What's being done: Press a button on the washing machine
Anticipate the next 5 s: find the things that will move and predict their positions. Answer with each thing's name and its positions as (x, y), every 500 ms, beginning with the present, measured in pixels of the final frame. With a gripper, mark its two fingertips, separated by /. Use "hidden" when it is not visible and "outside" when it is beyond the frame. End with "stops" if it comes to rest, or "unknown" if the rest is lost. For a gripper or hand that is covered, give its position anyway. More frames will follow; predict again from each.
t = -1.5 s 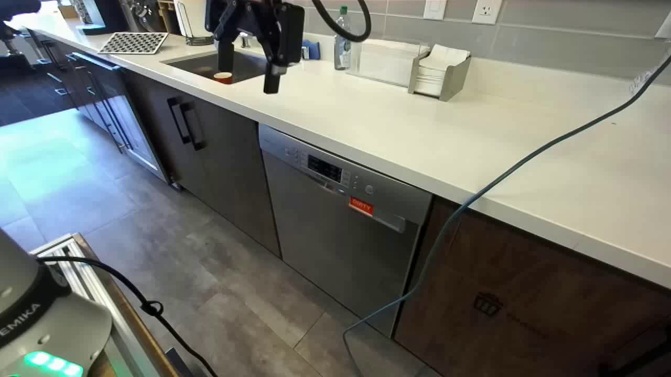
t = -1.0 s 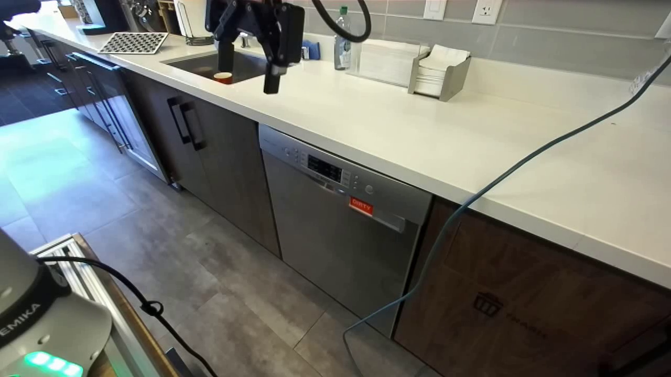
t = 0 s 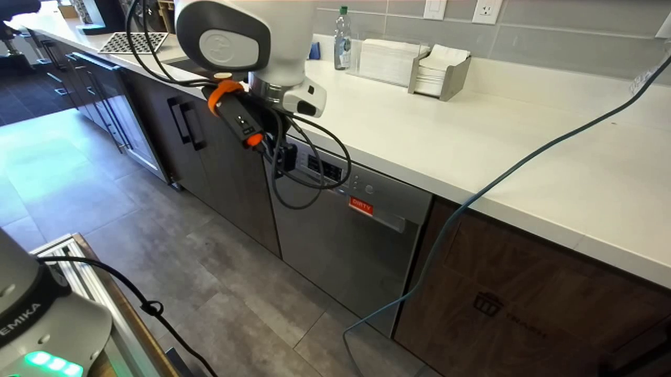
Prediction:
gripper: (279, 176)/(258, 151) (280, 179)/(259, 154) (280, 180)/(259, 155) (261, 194)/(245, 167) (272, 190)/(261, 161) (277, 183)/(272, 164) (277, 172)/(276, 169) (284, 165)/(284, 165) (286, 159)/(286, 159) (288, 157)/(288, 157) (291, 158)/(291, 158)

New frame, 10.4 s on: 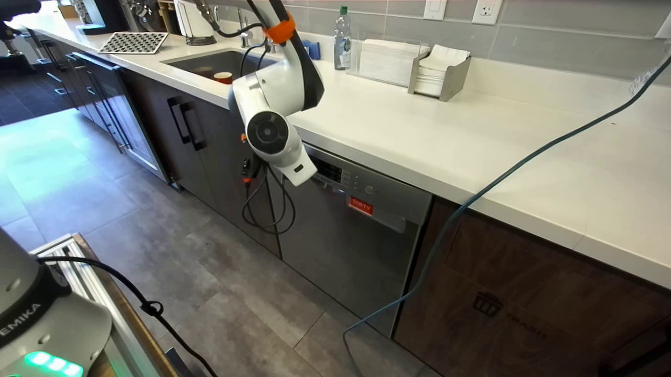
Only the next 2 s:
gripper: (295, 161)/(295, 161) (297, 180)/(298, 167) (291, 190)/(288, 163) (267, 200)/(257, 176) (268, 190)/(252, 170)

